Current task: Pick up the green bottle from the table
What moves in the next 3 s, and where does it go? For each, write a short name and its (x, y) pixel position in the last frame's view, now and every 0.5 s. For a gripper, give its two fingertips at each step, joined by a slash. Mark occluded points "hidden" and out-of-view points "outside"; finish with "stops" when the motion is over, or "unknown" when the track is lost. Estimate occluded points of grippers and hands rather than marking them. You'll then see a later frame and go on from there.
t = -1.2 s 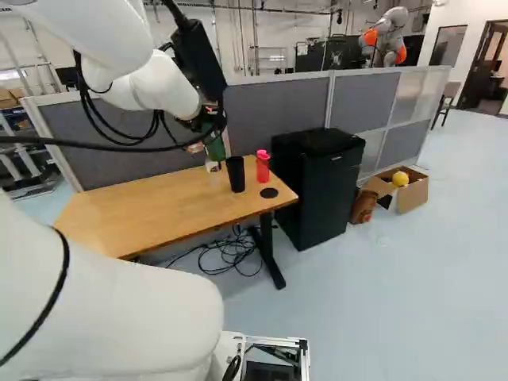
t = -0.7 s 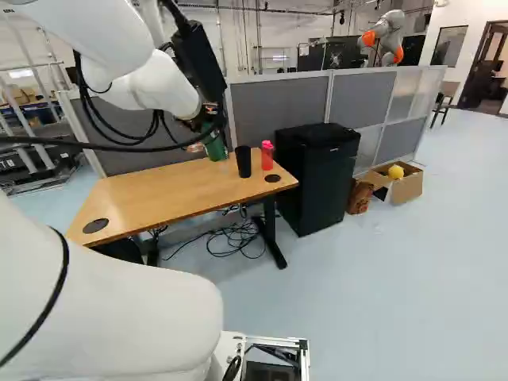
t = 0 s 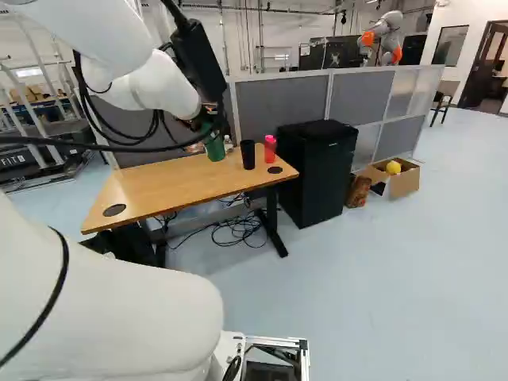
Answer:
green bottle with orange cap: (212, 137) (212, 137) (213, 138) (217, 145) (222, 156) (226, 170) (230, 183)
robot gripper: (200, 131)/(221, 126) (200, 131)/(221, 126) (202, 134)/(223, 129) (206, 142)/(227, 137) (212, 156)/(232, 151) (217, 171)/(236, 166) (221, 187)/(240, 181)

